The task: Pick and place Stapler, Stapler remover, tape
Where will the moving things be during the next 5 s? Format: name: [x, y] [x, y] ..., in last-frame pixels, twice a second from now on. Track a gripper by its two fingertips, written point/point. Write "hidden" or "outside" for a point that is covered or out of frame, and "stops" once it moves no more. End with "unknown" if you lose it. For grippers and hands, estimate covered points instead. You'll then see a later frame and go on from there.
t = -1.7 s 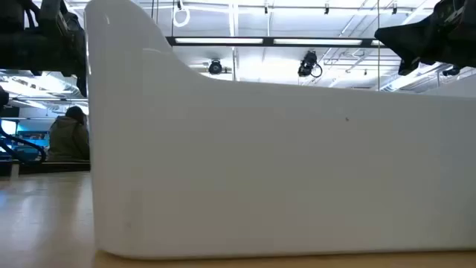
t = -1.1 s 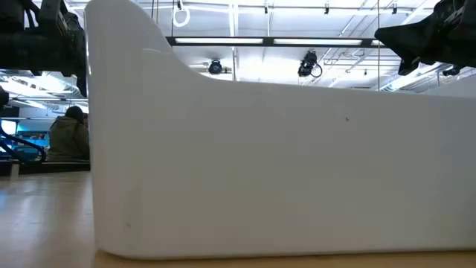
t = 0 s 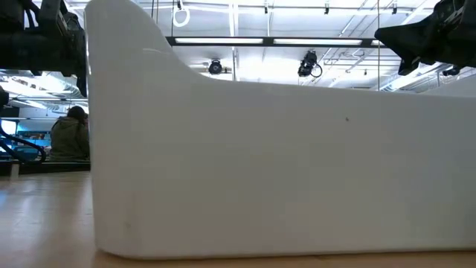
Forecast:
robot's left gripper: [132, 58]/[132, 58] [132, 58]/[132, 58] [133, 65]/[133, 65] [132, 66]/[132, 66] [132, 67]/[132, 67] [132, 68]/[132, 68] [132, 68]/[132, 68] [132, 66]/[132, 66] [133, 70]/[133, 70] stops
robot's right gripper: [375, 33]/[374, 34] [375, 33]/[374, 34] [375, 33]/[374, 34] [376, 31]/[375, 32] [384, 21]/[384, 22] outside outside outside outside outside outside

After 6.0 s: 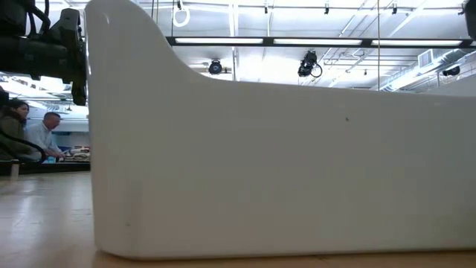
robot's right gripper: outside outside outside outside outside [387, 7]/[390, 14] [330, 86]/[333, 89] [324, 96]/[326, 98] [317, 129]/[319, 130] [317, 129]/[325, 135] [300, 107]/[308, 114]

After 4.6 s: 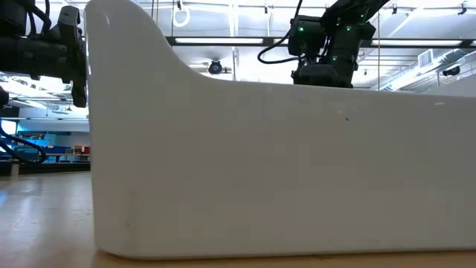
robot's right gripper: [315, 130]/[326, 136] [297, 95]/[304, 102] [325, 83]/[328, 89] [389, 101]/[390, 104] [418, 149]/[419, 147] [421, 168]/[422, 165] [412, 168]/[413, 166] [412, 168]/[412, 167] [417, 176]/[418, 173] [432, 177]/[432, 177] [405, 120]/[405, 120]

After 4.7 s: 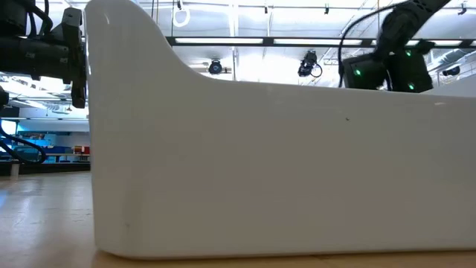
pink-purple staple remover: hidden hidden [370, 35] hidden hidden [350, 56] hidden hidden hidden hidden hidden
robot's right gripper: [434, 164]/[434, 164] [387, 81]/[387, 81] outside outside outside outside outside outside outside outside outside

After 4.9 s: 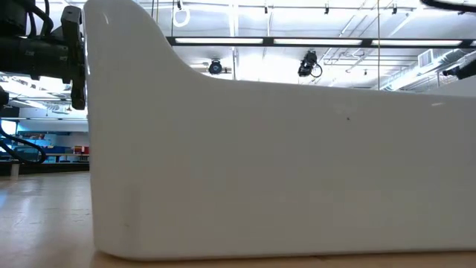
robot's left gripper: [133, 73]/[133, 73] [133, 69]/[133, 69] [131, 44]/[131, 44] outside outside outside outside outside outside outside outside

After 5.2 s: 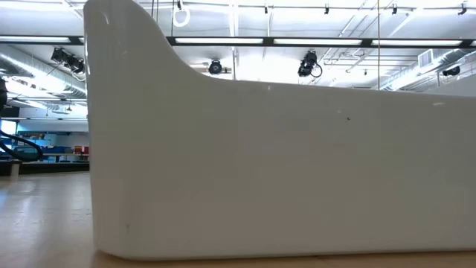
robot's left gripper: outside outside outside outside [220, 53]/[225, 41] [204, 109]/[211, 98] [199, 136]/[208, 126] [206, 137]/[227, 109] [215, 127]/[233, 100] [231, 104]/[242, 75] [235, 91]/[243, 62]
robot's right gripper: outside outside outside outside outside outside outside outside outside [327, 54]/[337, 62] [348, 91]/[353, 94]

